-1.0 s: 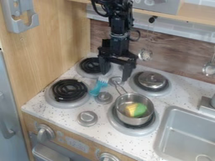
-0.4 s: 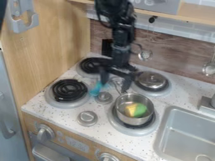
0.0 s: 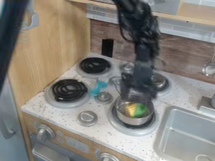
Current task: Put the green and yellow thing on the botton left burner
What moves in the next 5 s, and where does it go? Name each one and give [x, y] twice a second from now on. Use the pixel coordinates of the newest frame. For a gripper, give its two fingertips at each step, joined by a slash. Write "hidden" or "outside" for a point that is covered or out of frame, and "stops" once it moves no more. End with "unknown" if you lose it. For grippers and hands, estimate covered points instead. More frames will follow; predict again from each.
green and yellow toy corn: [136, 110] [141, 112] [145, 112] [144, 109] [137, 95] [107, 80] [81, 76] [67, 77] [62, 82] [68, 84] [69, 84]
small steel saucepan: [134, 108] [136, 106] [139, 105] [137, 106] [135, 108] stops
black robot gripper: [125, 100]/[145, 107] [132, 111]/[151, 121] [134, 113]/[153, 122] [134, 110]/[151, 118] [128, 97]/[143, 103] [99, 83]/[115, 87] [71, 80]/[88, 83] [59, 81]/[75, 84] [54, 87]/[71, 91] [56, 89]/[75, 94] [75, 70]/[92, 78]

